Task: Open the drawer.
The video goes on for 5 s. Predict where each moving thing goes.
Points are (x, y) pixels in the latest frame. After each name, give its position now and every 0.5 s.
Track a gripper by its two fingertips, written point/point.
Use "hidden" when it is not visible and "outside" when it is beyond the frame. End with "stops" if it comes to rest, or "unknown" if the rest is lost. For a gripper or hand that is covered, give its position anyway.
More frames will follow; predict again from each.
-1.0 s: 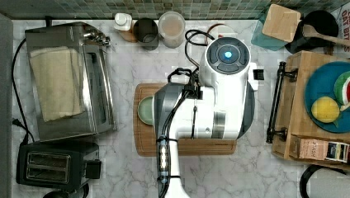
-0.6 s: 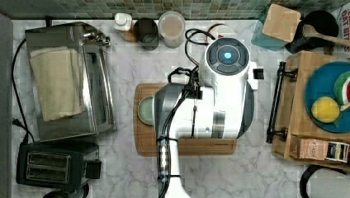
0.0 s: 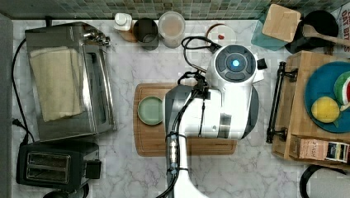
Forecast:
gripper: (230, 93)/(206, 81) (253, 91)/(228, 83) (281, 98)/(256, 91) (294, 100)/(269, 92) (287, 99)/(262, 93) (274, 105)/(251, 99) (274, 107)/(250, 102) (284, 112)/(259, 105) (280, 109)/(258, 99) (271, 110)/(250, 99) (237, 107)/(216, 97)

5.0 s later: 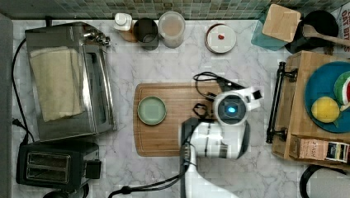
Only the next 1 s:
gripper: (237, 107)/(216, 97) (196, 102)/(174, 96) (194, 101)/(172, 96)

